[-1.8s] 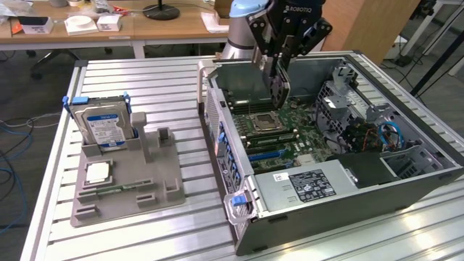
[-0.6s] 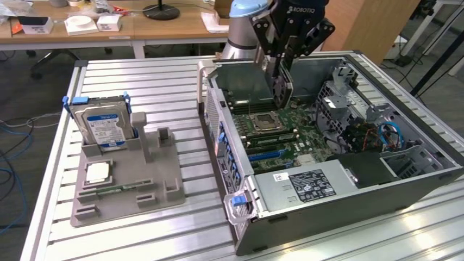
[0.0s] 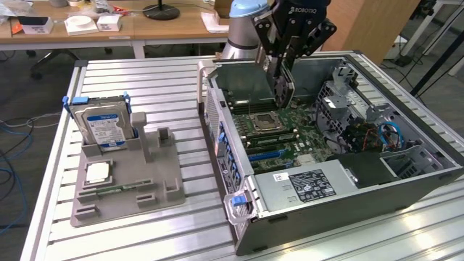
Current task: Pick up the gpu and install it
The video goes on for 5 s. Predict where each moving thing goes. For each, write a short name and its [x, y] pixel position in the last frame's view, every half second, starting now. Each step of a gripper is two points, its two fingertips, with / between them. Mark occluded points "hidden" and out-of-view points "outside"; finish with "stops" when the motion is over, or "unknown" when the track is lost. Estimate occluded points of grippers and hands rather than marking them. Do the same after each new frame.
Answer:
graphics card: [278, 77] [279, 77] [281, 77] [282, 77] [284, 77] [286, 77] [287, 77] [289, 77] stops
gripper: [283, 75]/[274, 75] [284, 75]/[275, 75] [285, 75]/[277, 75] [287, 75]/[279, 75] [289, 75]/[281, 75] [291, 75]/[283, 75] [293, 75]/[285, 75] [295, 75]/[287, 75] stops

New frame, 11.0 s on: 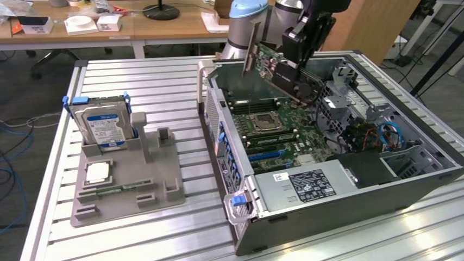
graphics card: [286, 75] [284, 75] [283, 75] [281, 76] [280, 77] [279, 78] [279, 79] [279, 80] stops

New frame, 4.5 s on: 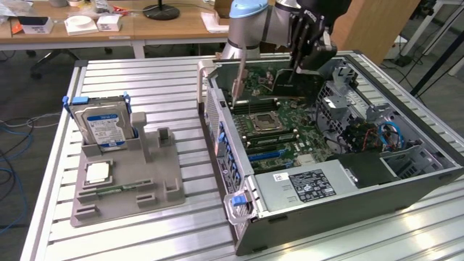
graphics card: [278, 83] [279, 84] [280, 85] [282, 88] [286, 90] [294, 92] [296, 93] stops
gripper: [290, 78]/[293, 84] [291, 79]/[294, 84] [293, 80]/[296, 86] [293, 83]/[296, 89] [298, 85]/[302, 90] [304, 86]/[307, 91] [307, 87]/[310, 92] stops

